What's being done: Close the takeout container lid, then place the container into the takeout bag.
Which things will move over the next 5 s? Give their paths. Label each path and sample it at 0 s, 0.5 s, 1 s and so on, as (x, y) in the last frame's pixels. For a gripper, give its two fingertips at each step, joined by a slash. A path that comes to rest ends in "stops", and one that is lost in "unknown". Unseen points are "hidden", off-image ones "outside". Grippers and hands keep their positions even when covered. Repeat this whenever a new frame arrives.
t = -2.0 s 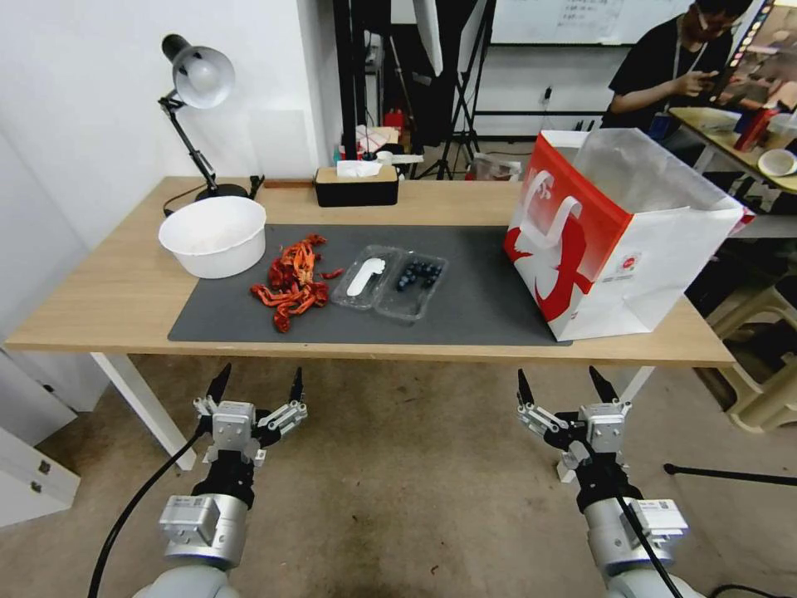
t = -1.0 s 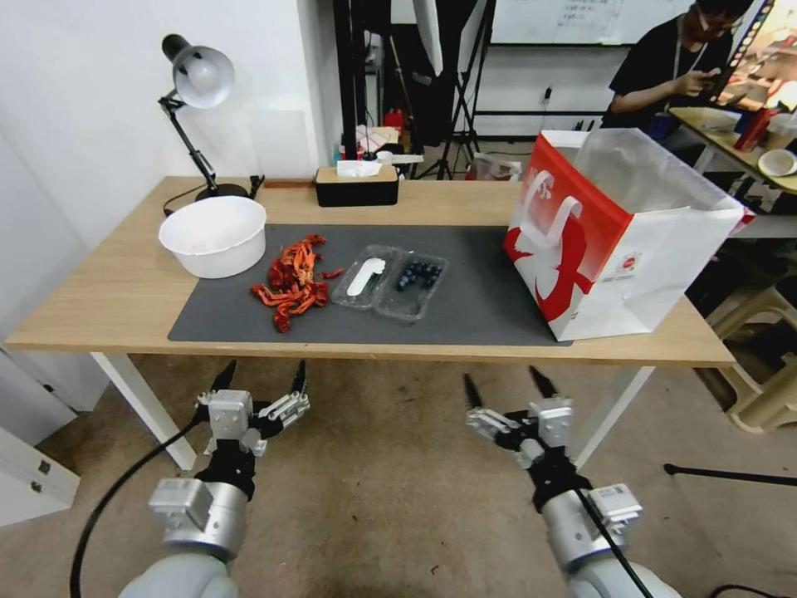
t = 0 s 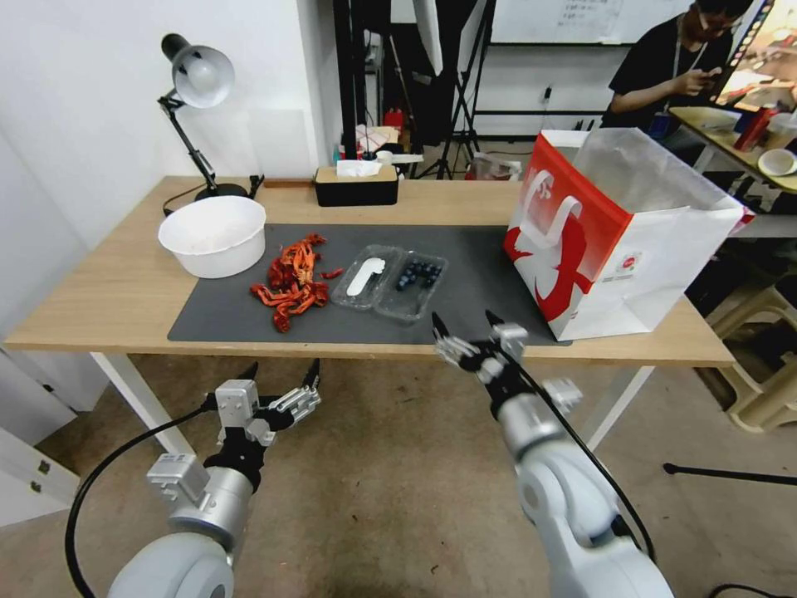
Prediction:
robot's right gripper: (487, 313)/(435, 316) (467, 295)/(415, 293) (457, 293)/(407, 289) (456, 299)/(407, 300) (458, 301)/(409, 302) (465, 302)/(417, 302) (479, 298)/(430, 298) (491, 292)/(443, 292) (497, 288)/(449, 289) (507, 277)/(453, 287) (552, 347)/(493, 356)

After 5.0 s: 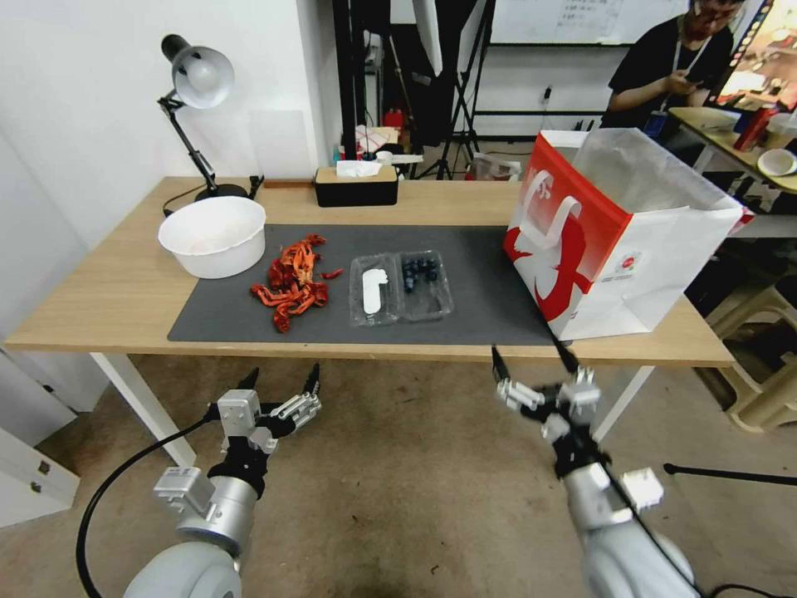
clear plastic takeout container: (401, 288) (401, 288) (401, 288) (401, 288) (401, 288) (401, 288) (401, 288) (407, 277) (421, 274) (428, 275) (429, 276)
robot's left gripper: (261, 371)/(318, 367) (298, 361)/(345, 347) (354, 335)/(374, 298) (402, 327)/(425, 289) (399, 329)/(427, 292) (396, 328)/(424, 291) (386, 326)/(412, 288) (391, 304)/(412, 265) (414, 274)/(441, 243) (449, 291)/(485, 264) (443, 295)/(459, 284)
robot's right gripper: (552, 347)/(493, 356) (536, 377)/(477, 384) (517, 382)/(460, 393) (519, 392)/(461, 403) (519, 394)/(461, 404) (519, 394)/(462, 405) (517, 399)/(459, 410) (515, 407)/(457, 418) (516, 413)/(457, 425) (519, 413)/(460, 425) (525, 350)/(481, 350)

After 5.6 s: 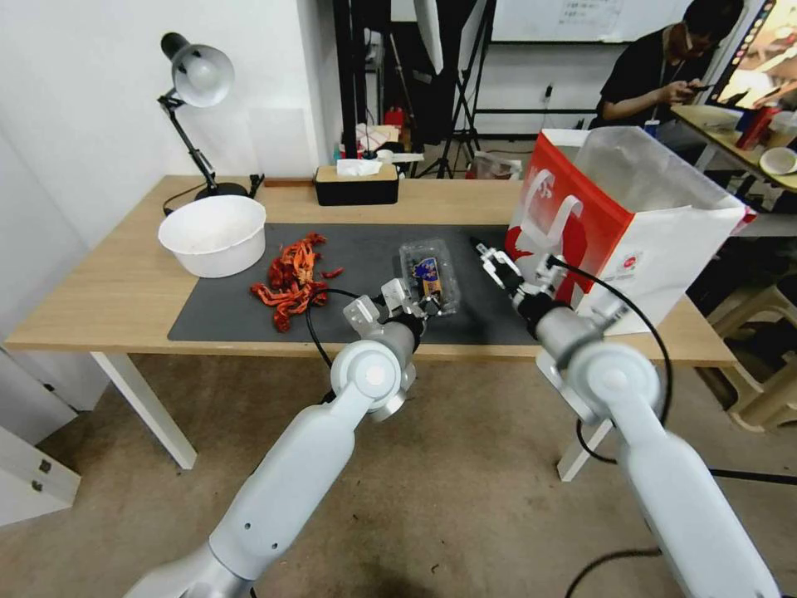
clear plastic takeout container: (430, 278) (428, 279) (427, 279) (426, 279) (423, 278) (427, 282) (428, 282) (435, 282) (444, 255) (514, 125) hidden
robot's left gripper: (440, 294)/(440, 294) (433, 296)/(433, 296) (432, 292)/(432, 292) (430, 292)/(430, 292) (427, 291)/(427, 291) (418, 285)/(418, 285) (333, 303)/(344, 300) (280, 331)/(320, 333) (254, 365)/(308, 365) (254, 374)/(308, 370) (256, 376)/(310, 372)
robot's right gripper: (495, 269)/(472, 239) (473, 277)/(440, 254) (460, 289)/(426, 266) (450, 293)/(418, 271) (440, 295)/(425, 285) (434, 290)/(433, 290) (431, 282)/(431, 282) (442, 282)/(442, 282) (436, 263)/(436, 263) (511, 118)/(511, 118) (649, 103)/(648, 103)

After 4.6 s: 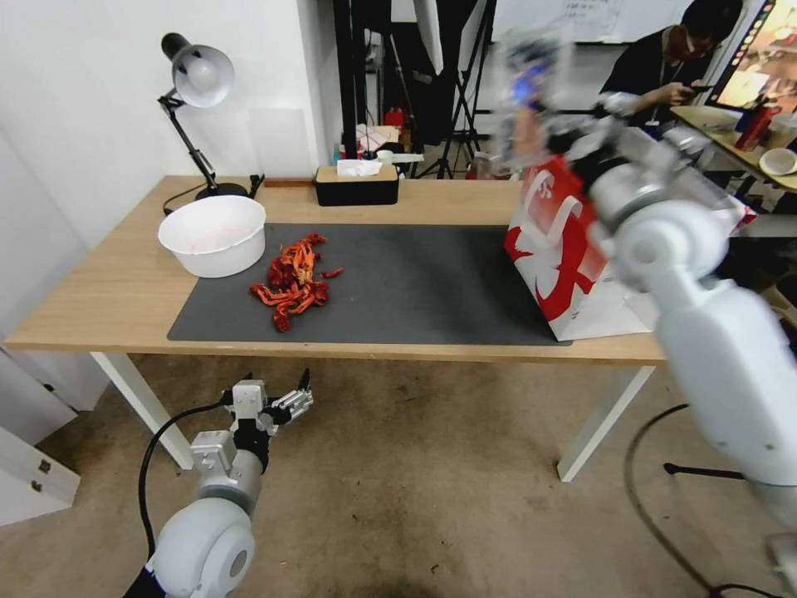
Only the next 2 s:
robot's right gripper: (542, 102)/(542, 102) (652, 116)/(647, 114) (649, 142)/(618, 130) (600, 187)/(541, 201) (594, 326)/(533, 333)

